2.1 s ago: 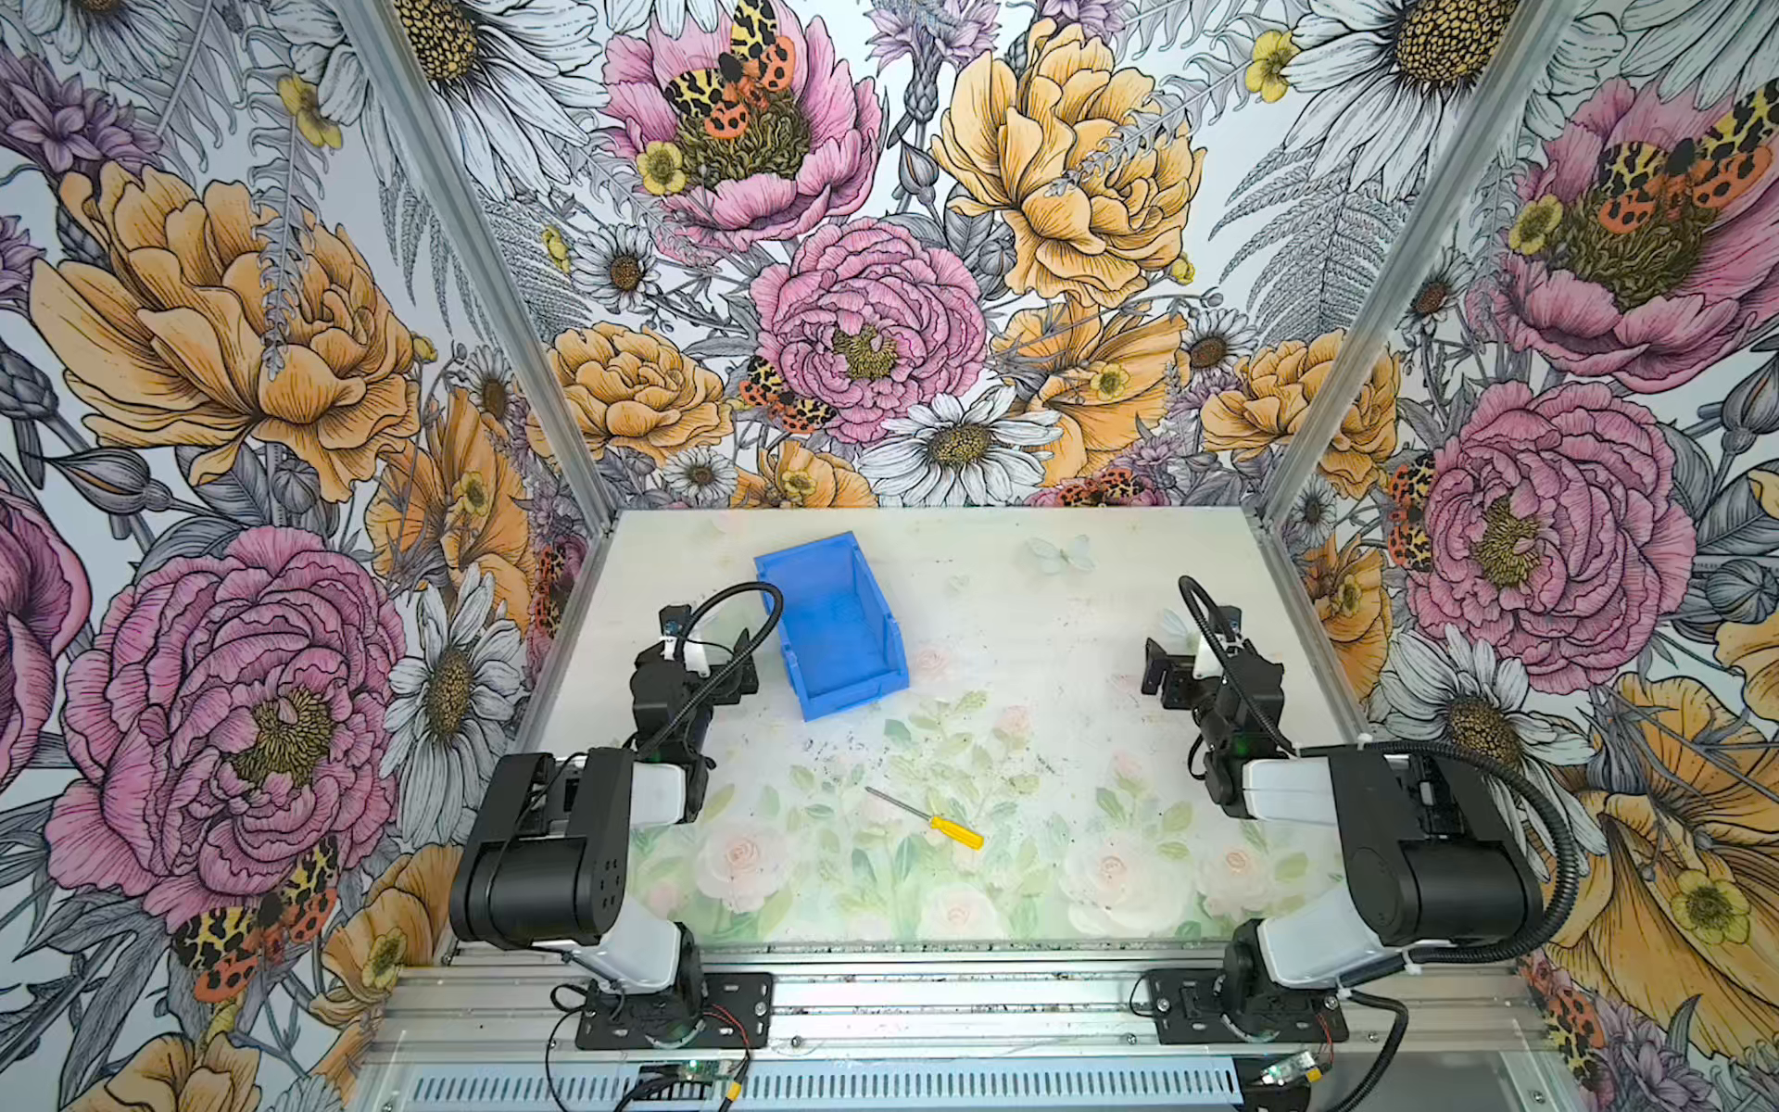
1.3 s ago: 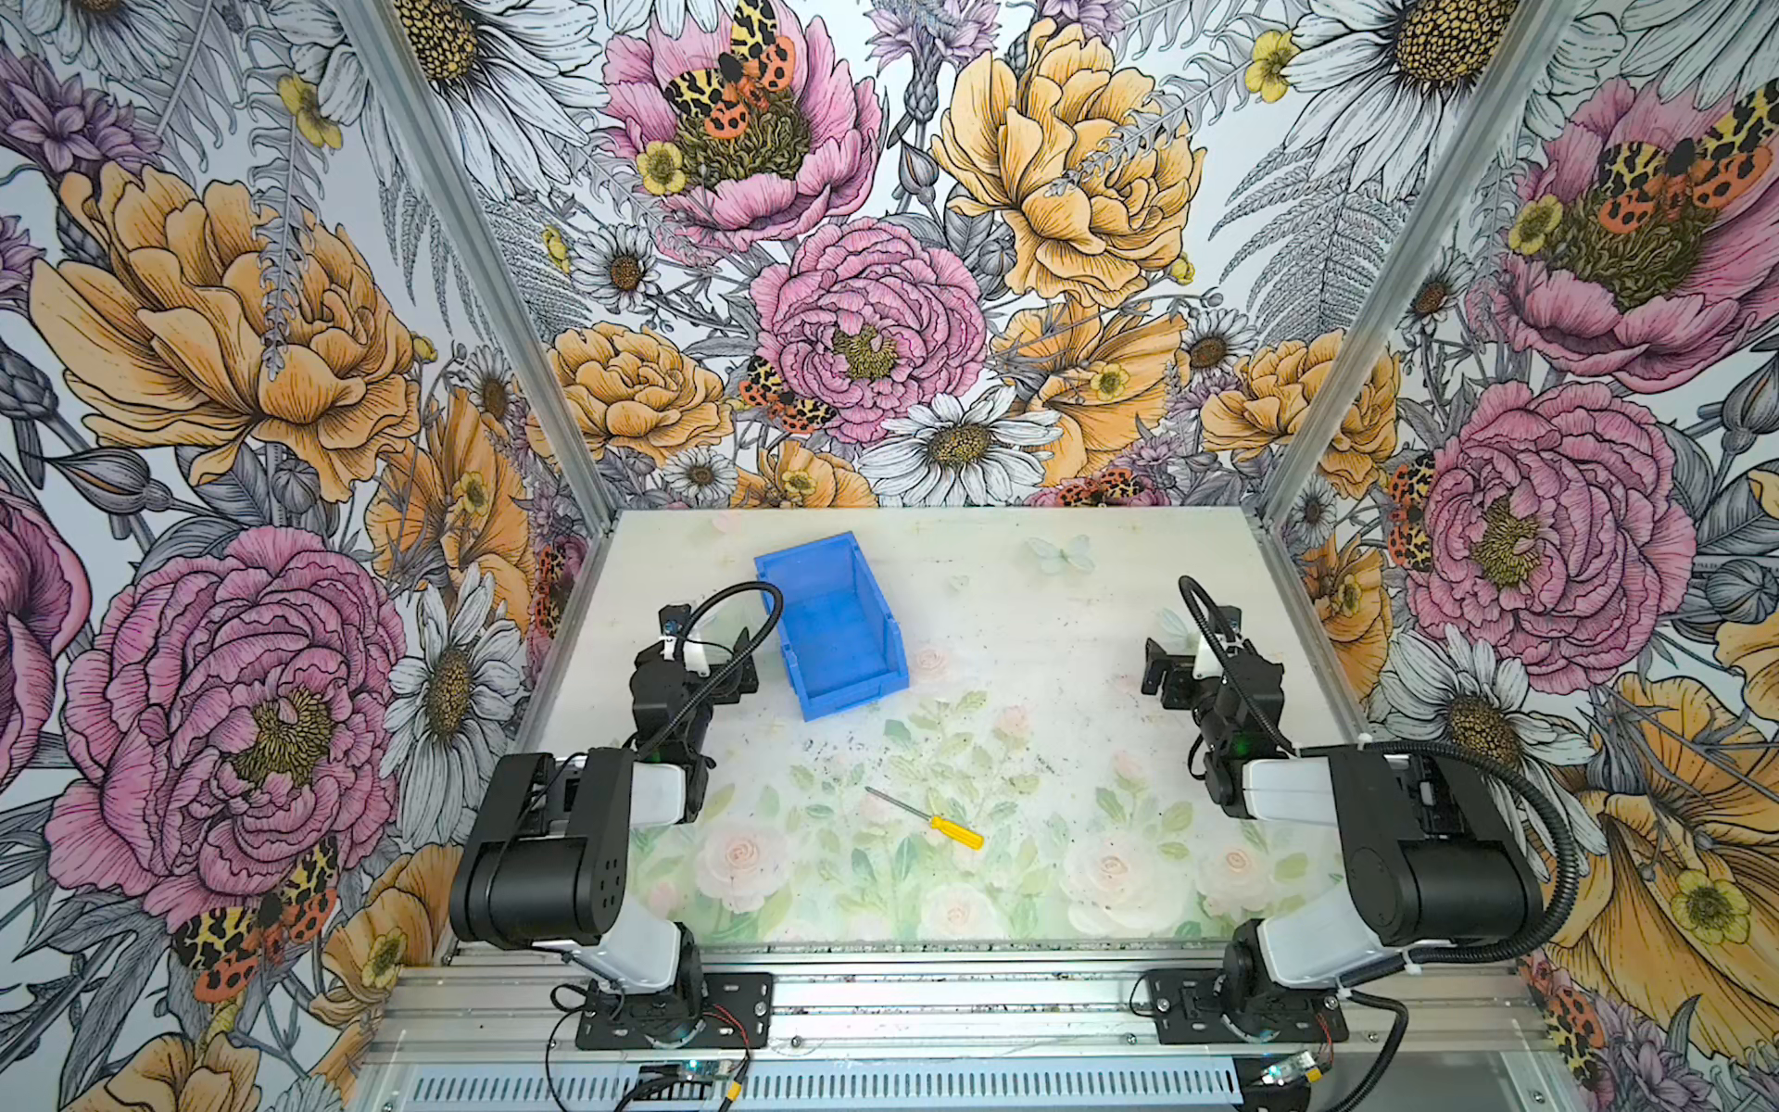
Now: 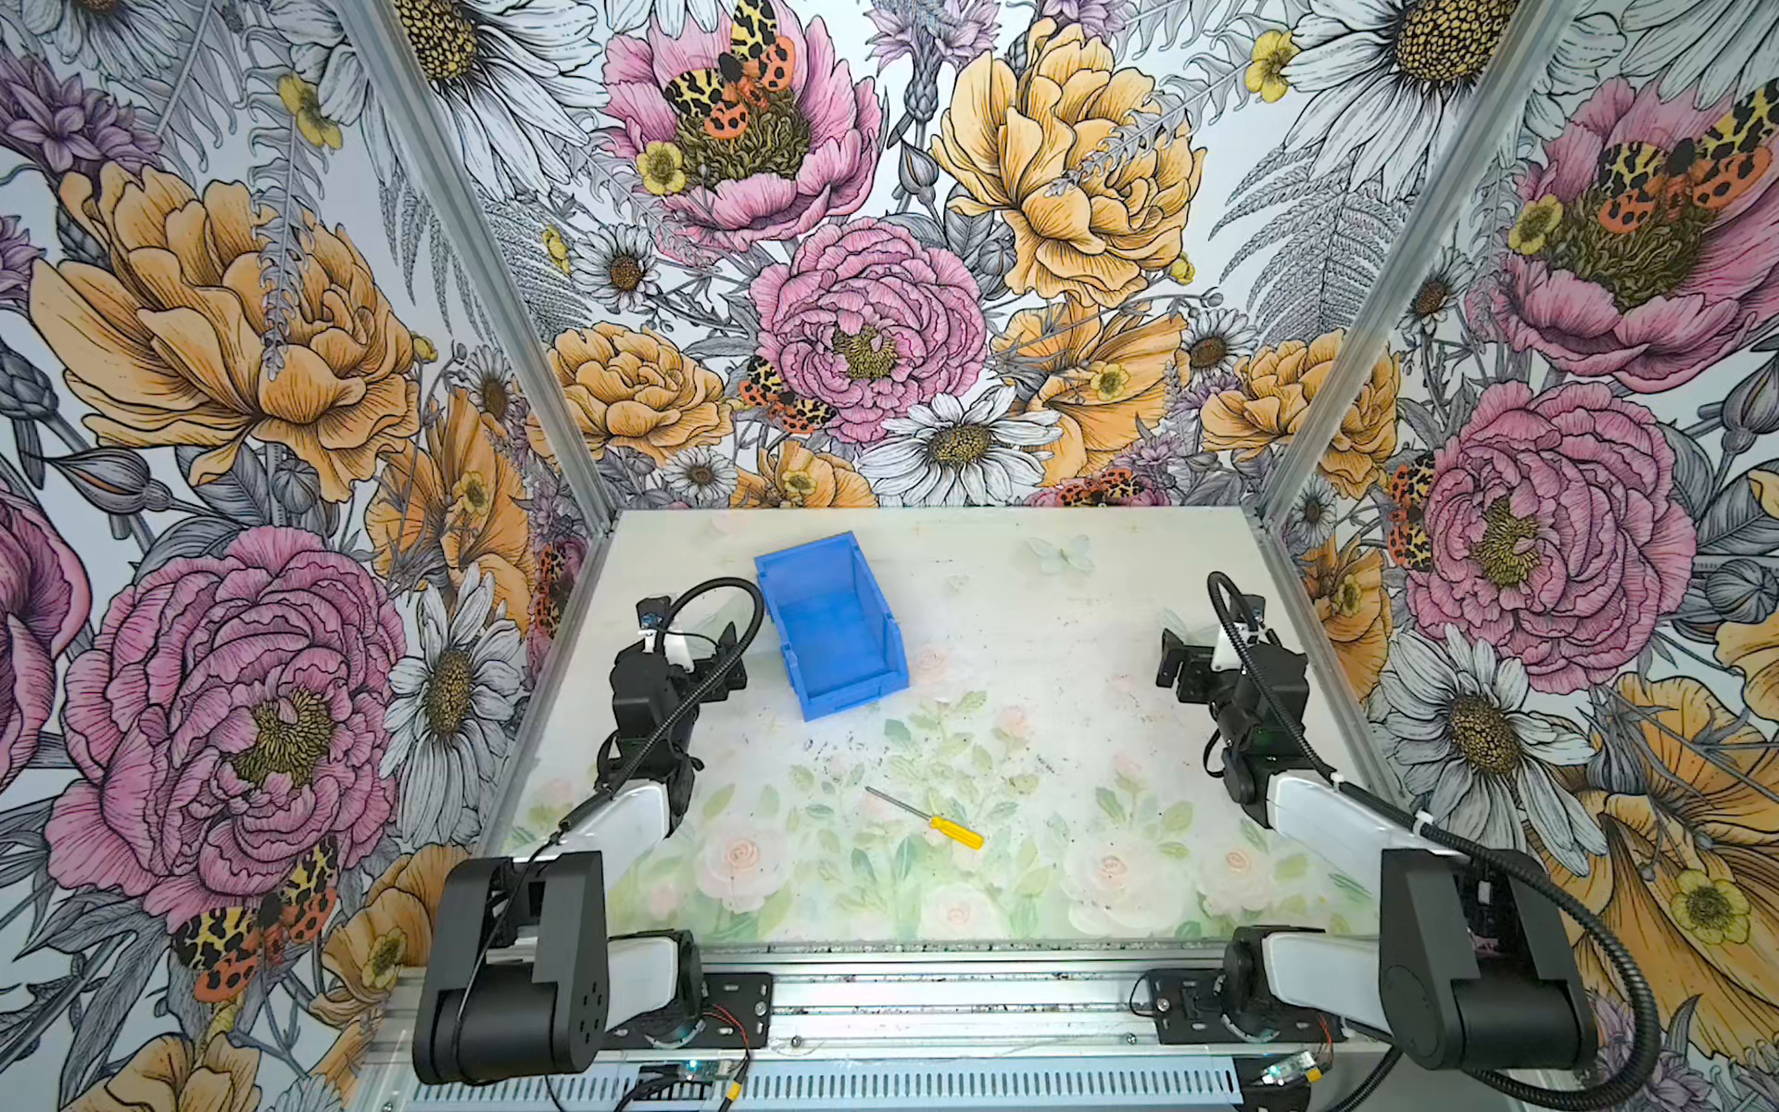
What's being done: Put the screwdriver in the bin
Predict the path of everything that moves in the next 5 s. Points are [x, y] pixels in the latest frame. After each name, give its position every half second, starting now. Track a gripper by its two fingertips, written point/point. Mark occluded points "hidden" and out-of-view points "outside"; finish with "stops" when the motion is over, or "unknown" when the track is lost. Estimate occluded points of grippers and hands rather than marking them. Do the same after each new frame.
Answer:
robot's left gripper: [661, 635]/[732, 627] [650, 644]/[718, 619] [677, 673]/[739, 642] [699, 689]/[758, 657] [713, 693]/[769, 662] [738, 711]/[792, 678] [742, 735]/[795, 699] [741, 741]/[793, 704] [731, 741]/[783, 701] stops
robot's right gripper: [1166, 633]/[1240, 639] [1164, 628]/[1240, 638] [1106, 638]/[1180, 641] [1001, 692]/[1067, 665] [961, 753]/[1015, 709] [943, 816]/[983, 762] [943, 843]/[977, 791] [947, 850]/[976, 807] [951, 847]/[969, 820] [956, 838]/[962, 829] [953, 819]/[959, 810]

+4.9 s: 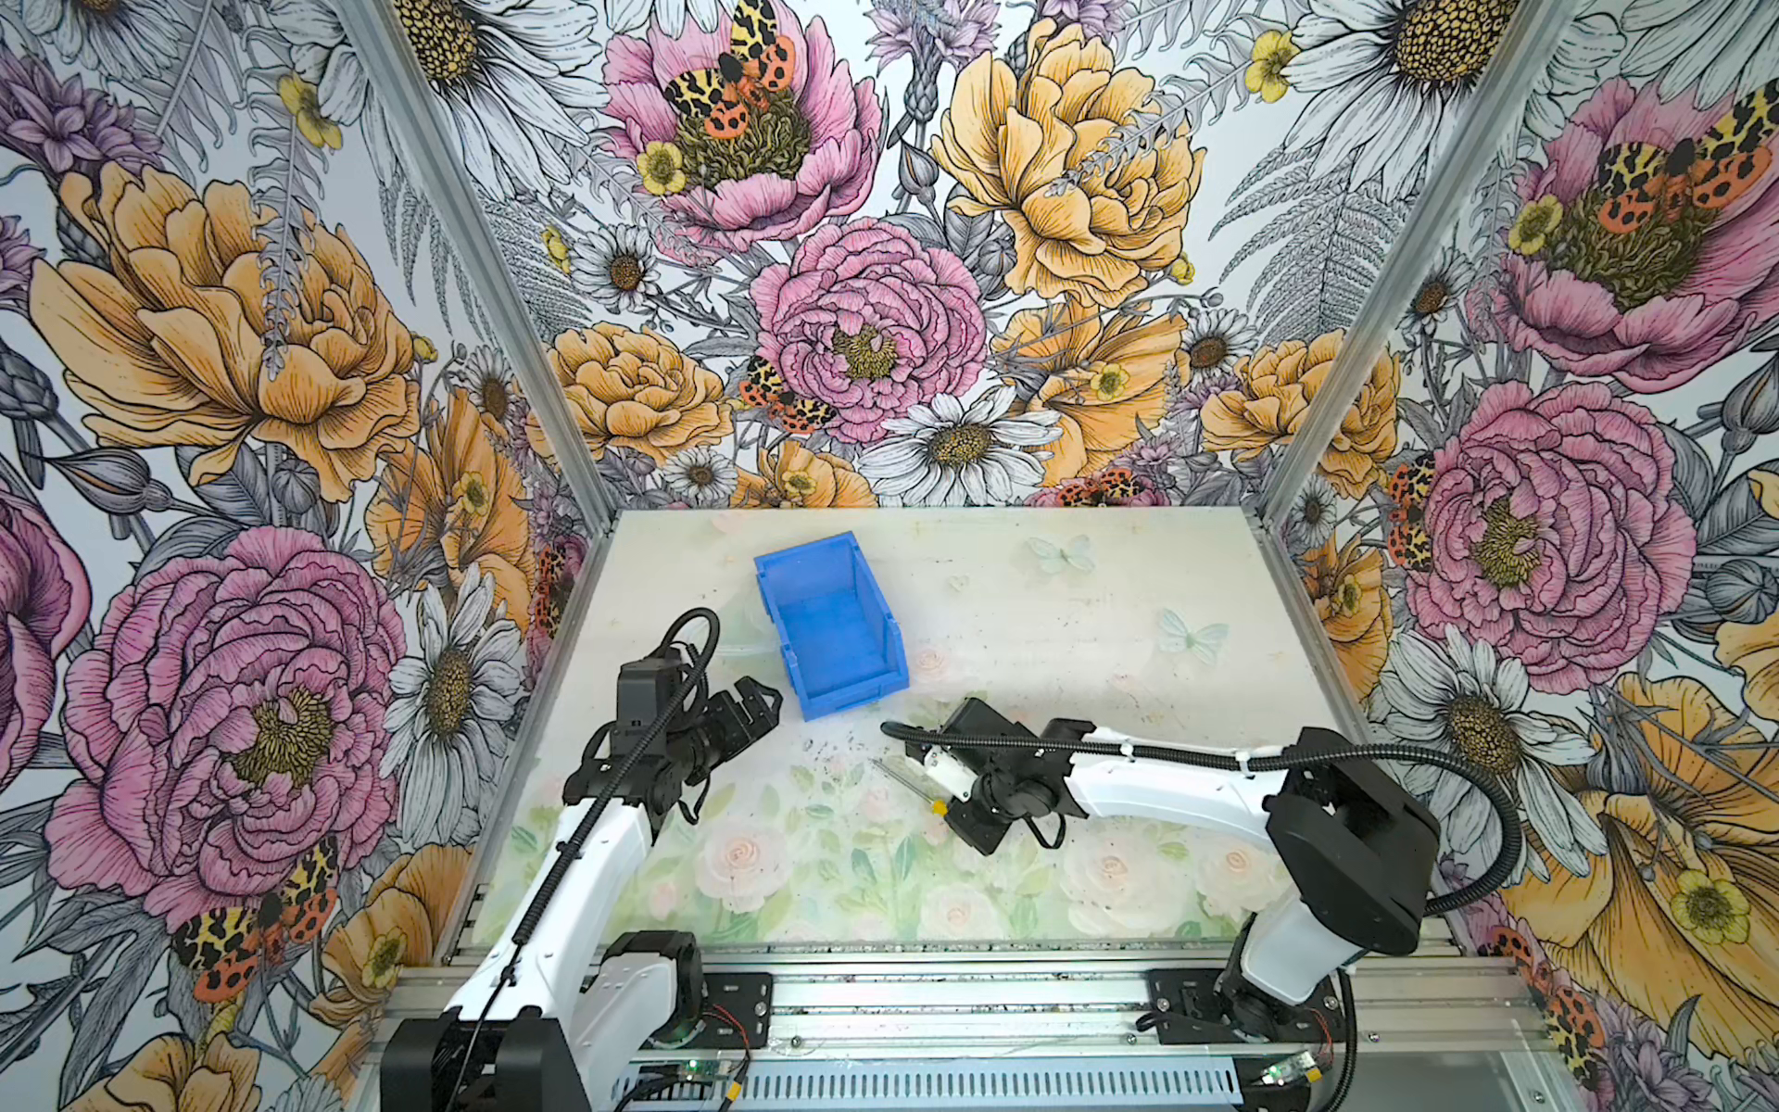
yellow-handled screwdriver: [934, 803] [906, 745] [892, 651] [876, 604] [855, 563] [839, 583] [830, 609] [817, 648] stops
robot's left gripper: [727, 736]/[778, 697] [724, 732]/[776, 695] [711, 710]/[765, 675] [696, 698]/[751, 663] [690, 689]/[744, 654] [691, 686]/[745, 651] [694, 685]/[747, 651] [695, 682]/[748, 648] [688, 679]/[740, 642] [619, 696]/[682, 654] [618, 674]/[690, 651]
robot's right gripper: [955, 825]/[961, 816] [926, 768]/[933, 759] [909, 674]/[918, 667] [888, 631]/[897, 626] [860, 588]/[870, 585] [844, 607]/[854, 605] [838, 627]/[848, 624] [829, 631]/[854, 624] [859, 589]/[926, 565] [1109, 620]/[1186, 629] [1148, 638]/[1224, 644]

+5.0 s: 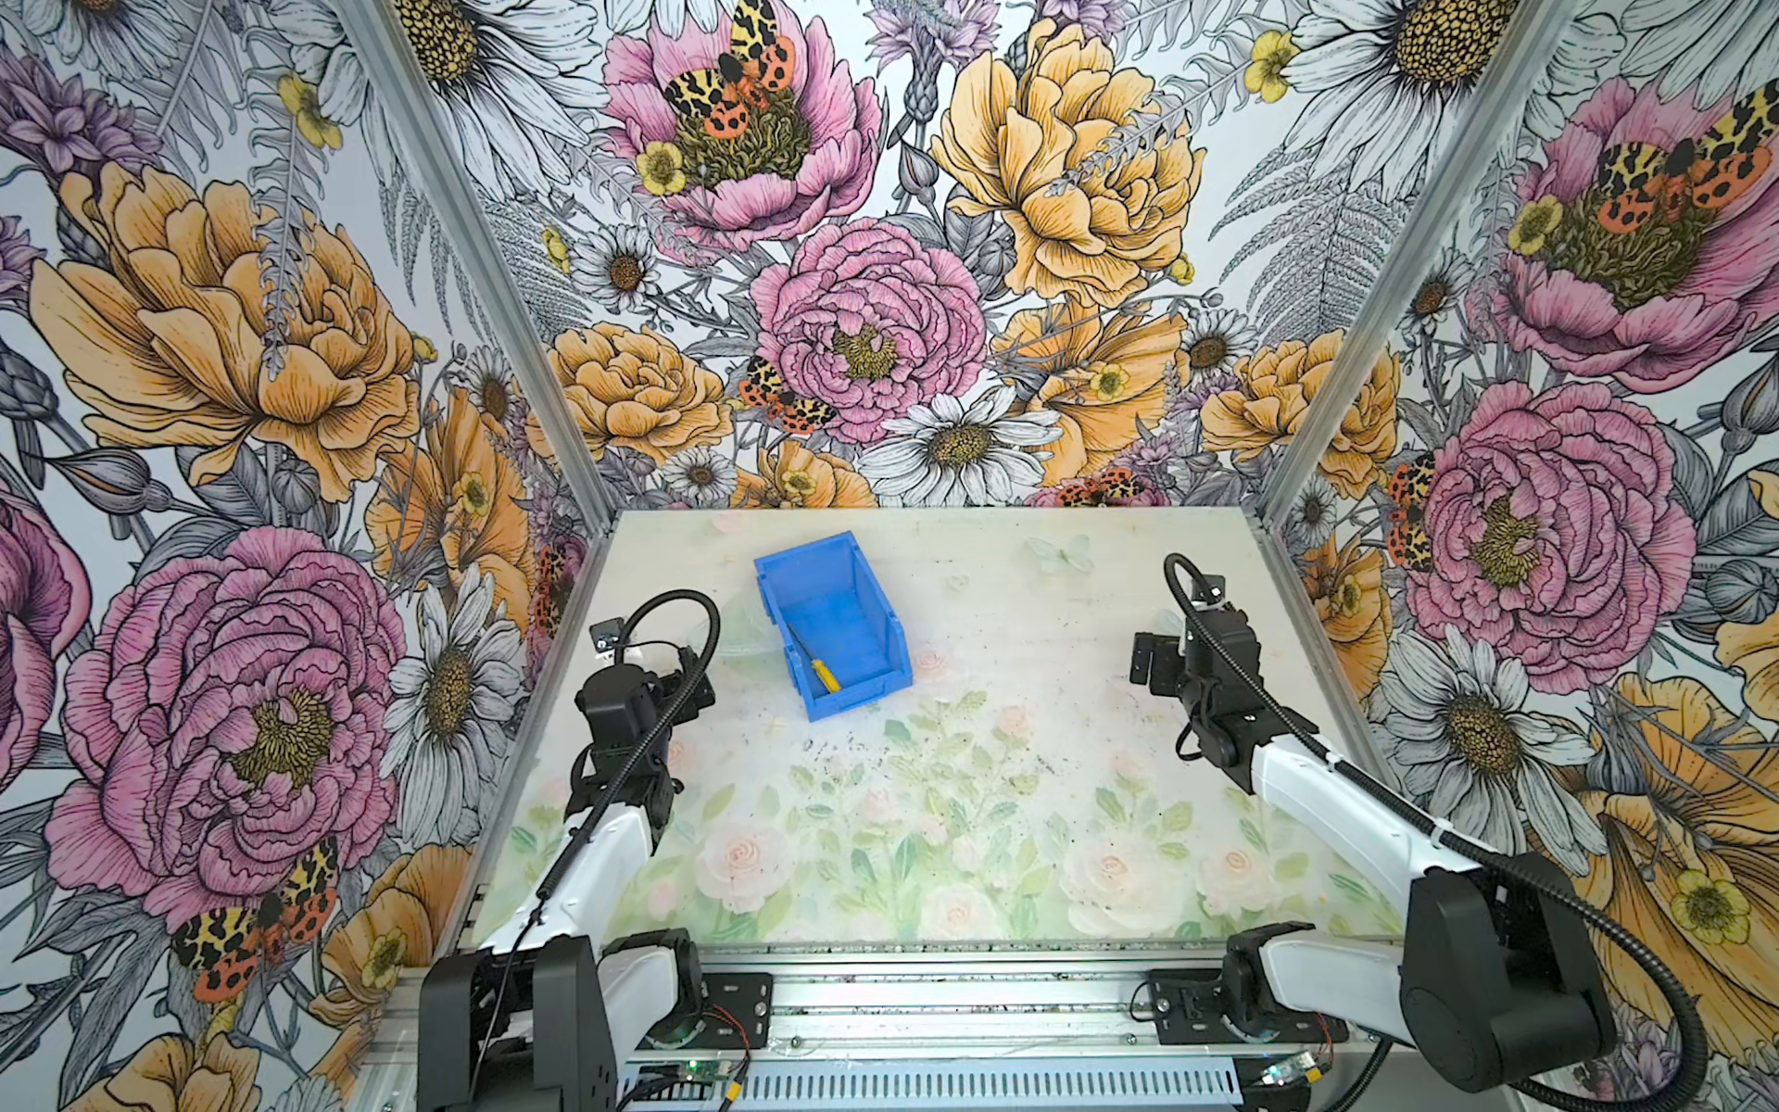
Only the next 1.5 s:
robot's left gripper: [618, 674]/[690, 651] [647, 649]/[717, 636] [662, 646]/[730, 637] [675, 642]/[742, 636]

